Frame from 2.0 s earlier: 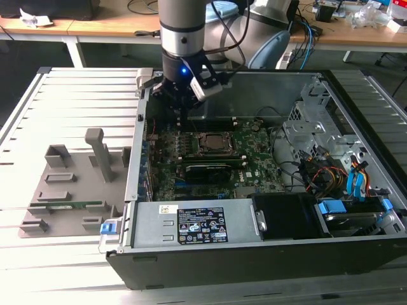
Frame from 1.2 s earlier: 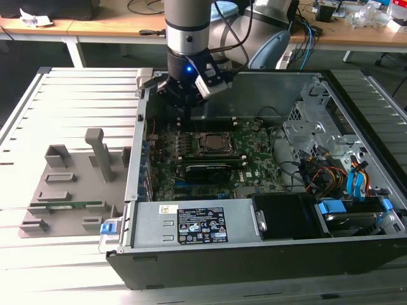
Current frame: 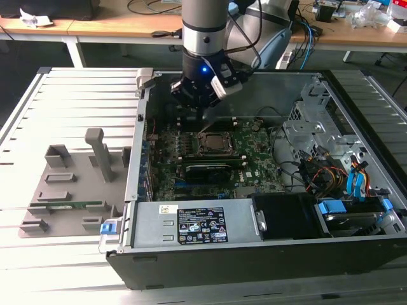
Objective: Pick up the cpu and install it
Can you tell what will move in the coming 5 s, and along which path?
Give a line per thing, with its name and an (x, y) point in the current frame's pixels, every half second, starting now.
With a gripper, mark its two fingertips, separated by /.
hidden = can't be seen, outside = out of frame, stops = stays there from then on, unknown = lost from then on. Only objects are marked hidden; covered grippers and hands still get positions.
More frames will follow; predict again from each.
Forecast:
metal CPU socket lever: (208, 125) (212, 126) (212, 126) (212, 126) (212, 126) (212, 127) (213, 128) (213, 130) stops
gripper: (199, 122)/(198, 122) (202, 123)/(202, 123) (203, 125)/(203, 125) (206, 126)/(206, 126) (206, 128)/(206, 128) (206, 129)/(205, 129) (207, 130)/(207, 130) (212, 131)/(212, 131) (215, 132)/(215, 132) (218, 133)/(218, 133) (219, 133)/(219, 134)

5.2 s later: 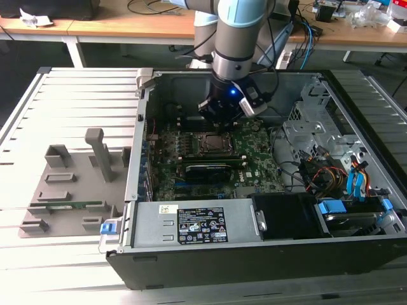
gripper: (220, 134)/(219, 134) (220, 134)/(220, 134) (220, 134)/(220, 134) (221, 132)/(221, 132) (222, 139)/(221, 139) (223, 144)/(223, 144) (224, 136)/(224, 136) (225, 133)/(225, 133) (225, 133)/(225, 133) (227, 138)/(226, 138) (225, 148)/(225, 148)

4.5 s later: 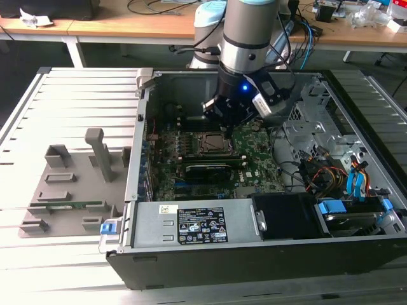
gripper: (227, 138)/(226, 138) (225, 148)/(225, 148) (214, 150)/(214, 150) (204, 154)/(204, 154) (201, 156)/(201, 156) (198, 157)/(198, 157) (197, 155)/(197, 155) (209, 151)/(209, 151) (216, 147)/(215, 147) (216, 142)/(216, 142) (217, 138)/(217, 138)

